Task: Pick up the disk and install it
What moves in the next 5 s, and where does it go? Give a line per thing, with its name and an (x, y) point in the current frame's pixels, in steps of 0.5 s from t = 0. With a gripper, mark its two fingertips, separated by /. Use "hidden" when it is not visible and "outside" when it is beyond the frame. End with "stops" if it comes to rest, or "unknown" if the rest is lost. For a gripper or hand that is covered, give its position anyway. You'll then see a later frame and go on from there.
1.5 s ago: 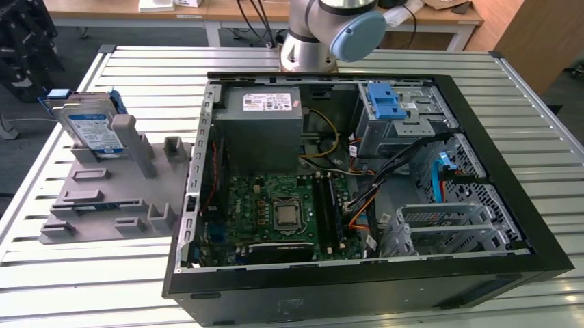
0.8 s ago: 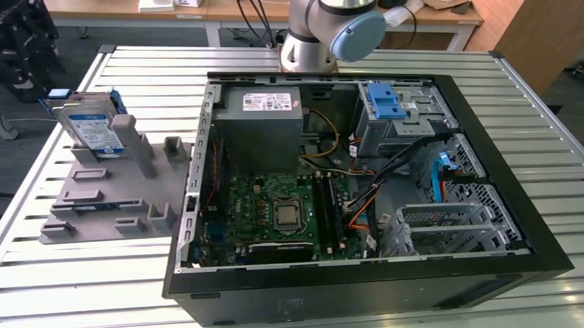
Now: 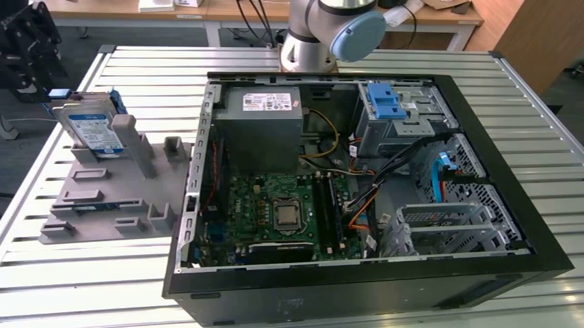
gripper: (61, 79)/(45, 102) (61, 79)/(45, 103) (62, 80)/(46, 103) (62, 81)/(46, 104) (63, 81)/(47, 105) (63, 82)/(47, 105) (63, 82)/(47, 105) (63, 85)/(48, 108) (66, 88)/(51, 111) (68, 90)/(54, 113) (70, 93)/(56, 116)

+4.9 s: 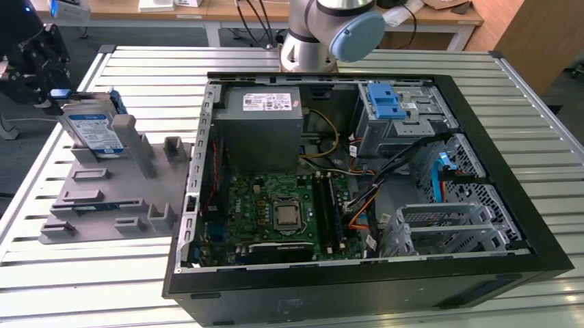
gripper: (70, 93)/(55, 116) (69, 96)/(57, 116) (69, 99)/(59, 116) (70, 101)/(60, 117) (71, 103)/(61, 119) (71, 106)/(63, 119) stops

